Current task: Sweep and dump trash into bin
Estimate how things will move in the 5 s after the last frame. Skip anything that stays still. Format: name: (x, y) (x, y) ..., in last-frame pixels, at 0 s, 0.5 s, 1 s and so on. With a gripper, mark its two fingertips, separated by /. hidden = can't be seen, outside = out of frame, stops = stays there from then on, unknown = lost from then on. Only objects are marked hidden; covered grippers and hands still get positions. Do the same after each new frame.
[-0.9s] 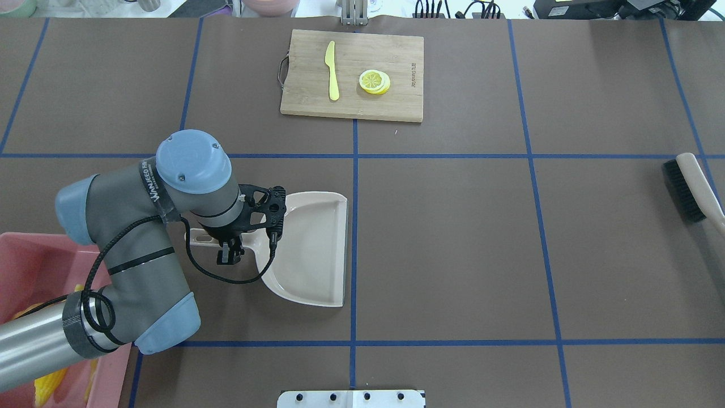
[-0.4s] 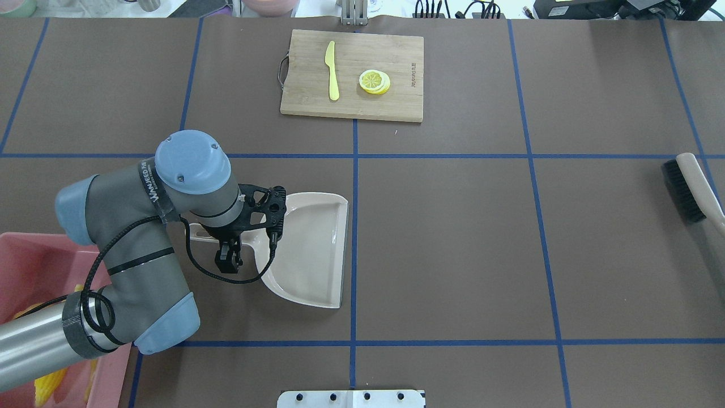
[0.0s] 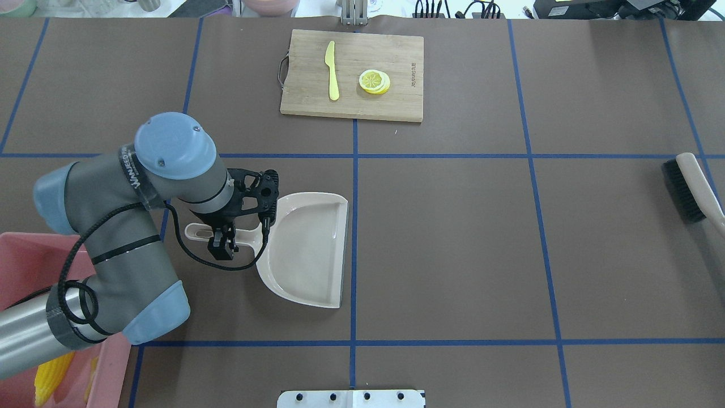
robot's left gripper: (240, 207)/(235, 251) (215, 168)/(226, 211) (133, 106)/(169, 138) (6, 97)/(54, 118) outside outside outside outside outside outside outside

